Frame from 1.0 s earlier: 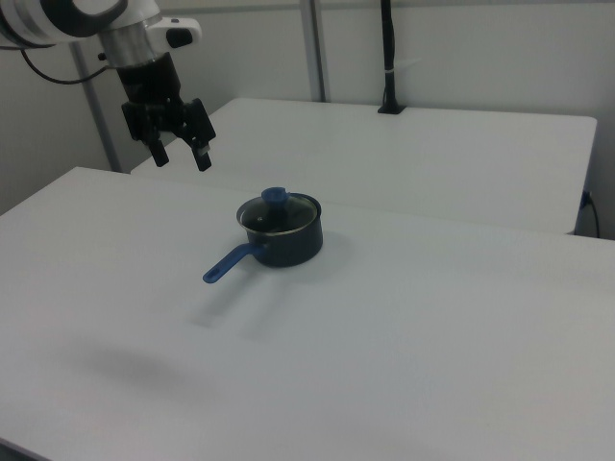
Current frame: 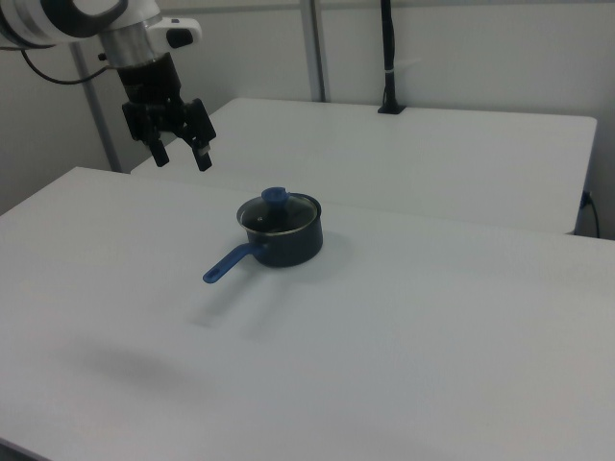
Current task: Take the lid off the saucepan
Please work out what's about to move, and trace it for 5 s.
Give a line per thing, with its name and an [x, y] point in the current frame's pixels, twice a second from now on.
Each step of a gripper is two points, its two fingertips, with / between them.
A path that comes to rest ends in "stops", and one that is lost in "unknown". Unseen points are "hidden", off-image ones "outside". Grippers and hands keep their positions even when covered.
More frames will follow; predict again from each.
glass lid with blue knob: [277, 211] [277, 211] [277, 211] [277, 211] [278, 211] [277, 210] [277, 208] [277, 202] [284, 214] [294, 234] [288, 265]
gripper: [206, 168]/[167, 164] [223, 168]/[188, 162] [266, 174]/[246, 152] [275, 192]/[263, 166] [281, 199]/[268, 175] [283, 201]/[268, 179] [284, 204]/[271, 186] [284, 201]/[273, 187] [283, 179]/[271, 168] [300, 197]/[287, 190] [303, 250]/[285, 245]

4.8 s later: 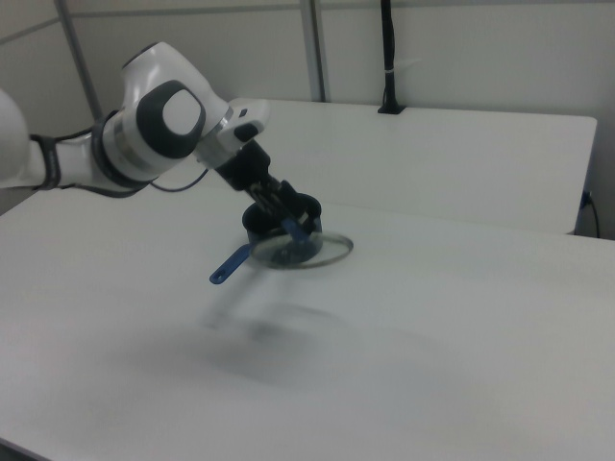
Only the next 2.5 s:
glass lid with blue knob: [301, 247] [264, 298] [227, 349] [220, 363] stops
gripper: [312, 229]/[296, 224] [264, 298]/[244, 293] [230, 336]/[208, 335] [228, 344]/[203, 344] [230, 322]/[199, 321] [183, 189]/[147, 178]

